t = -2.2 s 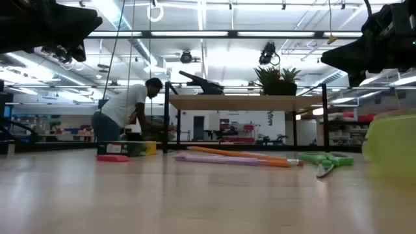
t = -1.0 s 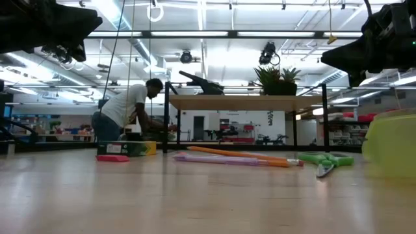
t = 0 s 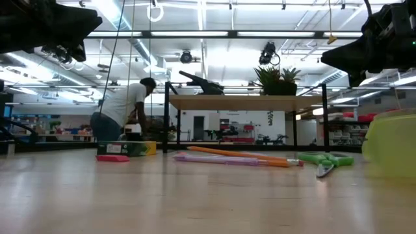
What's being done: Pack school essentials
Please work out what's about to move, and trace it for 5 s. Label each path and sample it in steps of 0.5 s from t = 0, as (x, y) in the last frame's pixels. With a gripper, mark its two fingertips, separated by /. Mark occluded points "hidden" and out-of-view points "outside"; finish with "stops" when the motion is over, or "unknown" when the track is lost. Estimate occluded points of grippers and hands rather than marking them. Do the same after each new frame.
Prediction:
robot's left gripper: (102, 21)/(97, 16) (103, 24)/(100, 17) (109, 38)/(108, 33) (105, 21)/(104, 15) (125, 26)/(125, 15) (165, 40)/(167, 29) (180, 78)/(184, 66) (116, 120)/(124, 114) (110, 128)/(129, 118) (114, 126)/(142, 118) (121, 136)/(150, 134)
robot's right gripper: (321, 57)/(320, 61) (321, 57)/(320, 60) (321, 57)/(320, 60) (321, 44)/(320, 49) (322, 32)/(321, 37) (318, 43)/(318, 47) (314, 53)/(314, 57) (314, 52)/(314, 56) (314, 52)/(314, 57) (313, 54)/(313, 58) (313, 55)/(313, 60)

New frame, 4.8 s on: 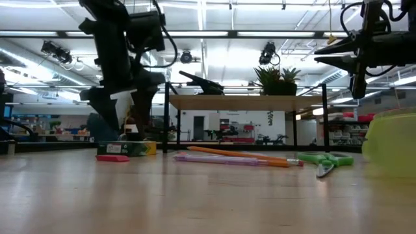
yellow and green crayon box: (127, 149) (127, 149) (127, 149) (127, 149) (126, 149) (124, 149) (117, 148) (118, 146) (120, 144) (123, 143) (127, 142)
robot's left gripper: (117, 132)/(146, 128) (120, 137)/(147, 136) (108, 140)/(138, 138) (119, 140)/(150, 135) (117, 140)/(147, 135) (110, 141)/(139, 136) (95, 140)/(128, 138) (103, 141)/(135, 140) (107, 148)/(141, 144) (112, 148)/(142, 144) (114, 148)/(138, 144)

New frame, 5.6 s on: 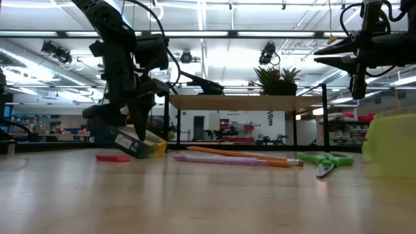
yellow and green crayon box: (132, 140) (146, 136) (173, 112) (209, 74) (256, 33) (324, 13) (389, 13) (396, 34) (404, 55) (399, 82) (395, 75)
robot's left gripper: (127, 146)/(142, 141) (139, 133)/(149, 128) (153, 128)/(159, 123) (203, 83)/(207, 72) (238, 40)/(240, 26) (321, 9)/outside (405, 2)/outside outside outside outside (414, 41)/outside
robot's right gripper: (313, 56)/(313, 60) (313, 56)/(313, 60) (313, 56)/(313, 60) (313, 55)/(313, 60) (319, 52)/(319, 57) (338, 34)/(339, 38) (345, 16)/(346, 19) (344, 12)/(345, 15) (339, 13)/(340, 16) stops

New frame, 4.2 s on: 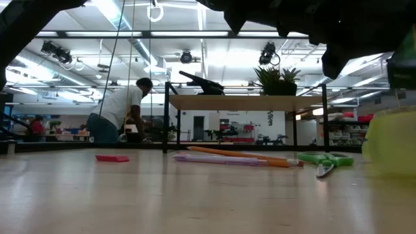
yellow and green crayon box: (407, 63) (394, 94) (395, 62) (396, 29) (405, 69) (394, 91) (385, 92) (382, 83) (372, 88) (367, 90) (369, 105)
translucent yellow-green plastic box: (394, 143) (393, 143) (391, 143) (389, 143) (389, 143) (383, 152) (378, 151) (376, 146) (371, 151) (363, 147) (359, 150)
robot's left gripper: outside outside outside outside outside outside outside (396, 67)/(402, 62) (370, 69)/(372, 65) (367, 67)/(363, 68) (360, 76)/(349, 83)

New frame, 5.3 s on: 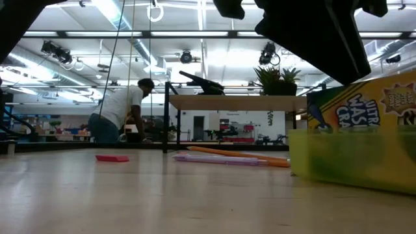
yellow and green crayon box: (377, 126) (377, 126) (377, 126) (377, 126) (376, 141) (374, 164) stops
robot's left gripper: (362, 76)/(350, 83) (377, 69)/(363, 75) (370, 72)/(363, 72) (389, 60)/(376, 60) (394, 85)/(378, 92) (377, 67)/(380, 71) (351, 102)/(355, 99) (312, 48)/(312, 47) (271, 46)/(271, 45) (265, 63)/(264, 61) (268, 102)/(263, 96)
robot's right gripper: (331, 13)/(333, 16) (332, 13)/(333, 16) (332, 13)/(333, 16) (332, 13)/(333, 16) (332, 13)/(333, 16) (332, 13)/(333, 16) (332, 20)/(333, 23) outside/(333, 1) outside outside outside

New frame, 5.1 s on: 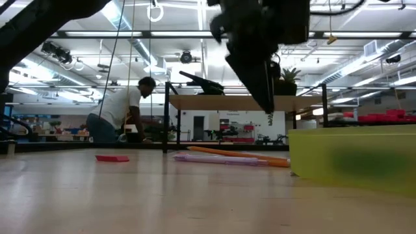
yellow and green crayon box: (374, 164) (374, 164) (374, 164) (374, 164) (374, 164) (374, 164) (374, 164) (374, 164) (371, 163) (368, 163) (365, 162)
orange wooden pencil: (246, 155) (246, 155) (246, 155) (243, 156) (239, 154) (255, 121) (304, 47) (361, 9) (360, 65) (358, 121) (356, 177)
green-handled scissors: (316, 164) (316, 164) (316, 164) (316, 164) (316, 164) (316, 164) (316, 164) (316, 164) (312, 164) (309, 163) (306, 163)
robot's left gripper: (269, 114)/(264, 109) (267, 145)/(264, 146) (272, 150)/(269, 152) (269, 160)/(266, 163) (266, 165)/(266, 166) (266, 127)/(266, 127) (360, 13)/(360, 9) outside outside outside outside

